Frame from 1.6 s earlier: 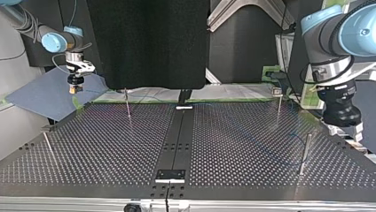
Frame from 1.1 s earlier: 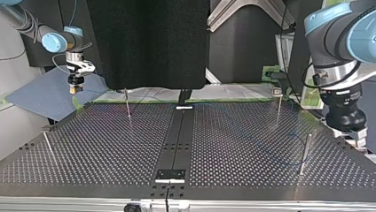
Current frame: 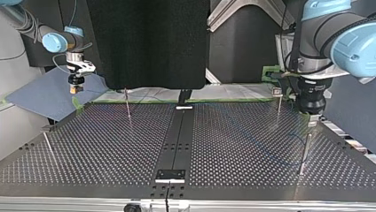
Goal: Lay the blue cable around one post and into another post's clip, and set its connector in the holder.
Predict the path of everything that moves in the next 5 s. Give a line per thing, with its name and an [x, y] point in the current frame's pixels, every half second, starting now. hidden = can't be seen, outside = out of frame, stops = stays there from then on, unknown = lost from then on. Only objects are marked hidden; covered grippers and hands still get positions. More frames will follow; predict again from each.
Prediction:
blue cable: [228, 118] [228, 118] [228, 118] [228, 118] [229, 118] [231, 118] [234, 117] [236, 116] stops
robot's left gripper: [308, 118] [306, 125] [317, 123] [326, 121] [323, 122] [293, 115] [254, 98] [237, 92] [211, 85] [182, 88] [153, 85]
robot's right gripper: [77, 90] [77, 90] [77, 90] [77, 90] [77, 90] [82, 88] [87, 84] [91, 83] [93, 83] stops

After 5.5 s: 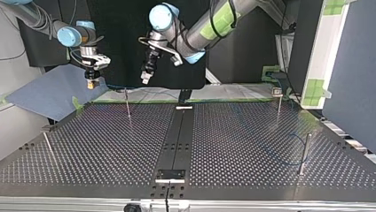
robot's left gripper: [144, 80] [158, 76] [159, 76] [164, 74] [164, 74] [163, 79] [164, 83] [162, 90] [166, 95] [167, 96] [170, 97]

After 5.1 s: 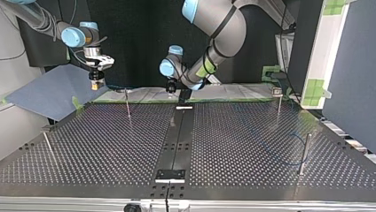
robot's left gripper: [170, 96] [168, 96] [168, 95] [170, 95] [170, 96] [169, 96] [169, 96] [166, 95] [163, 92] [154, 88] [152, 87]
robot's right gripper: [98, 86] [98, 86] [98, 86] [98, 86] [98, 86] [98, 86] [98, 86] [97, 86] [94, 87] [90, 89] [86, 89]

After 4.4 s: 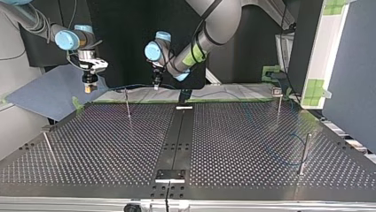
blue cable: [245, 111] [244, 111] [243, 111] [242, 111] [242, 112] [241, 113] [240, 114] [239, 115] [237, 115] [233, 117] [230, 119]
robot's left gripper: [156, 89] [152, 87] [149, 88] [152, 90] [153, 90] [154, 92] [154, 96] [155, 97] [154, 101] [152, 103] [153, 109]
robot's right gripper: [91, 89] [86, 89] [86, 88] [88, 87] [87, 84] [86, 83] [84, 85] [84, 87] [85, 90] [83, 94] [83, 96]

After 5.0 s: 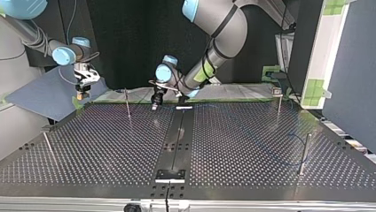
robot's left gripper: [153, 109] [155, 111] [156, 110] [156, 102] [155, 95] [150, 91] [142, 86] stops
robot's right gripper: [83, 96] [85, 102] [85, 104] [87, 103] stops

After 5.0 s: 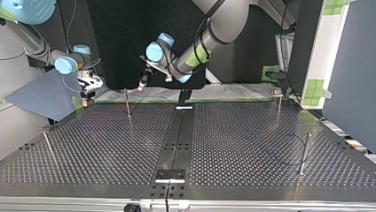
robot's left gripper: [140, 87] [140, 83] [140, 84] [148, 86] [154, 85] [163, 81] [178, 85] [197, 88] [204, 72] [207, 57] [217, 45]

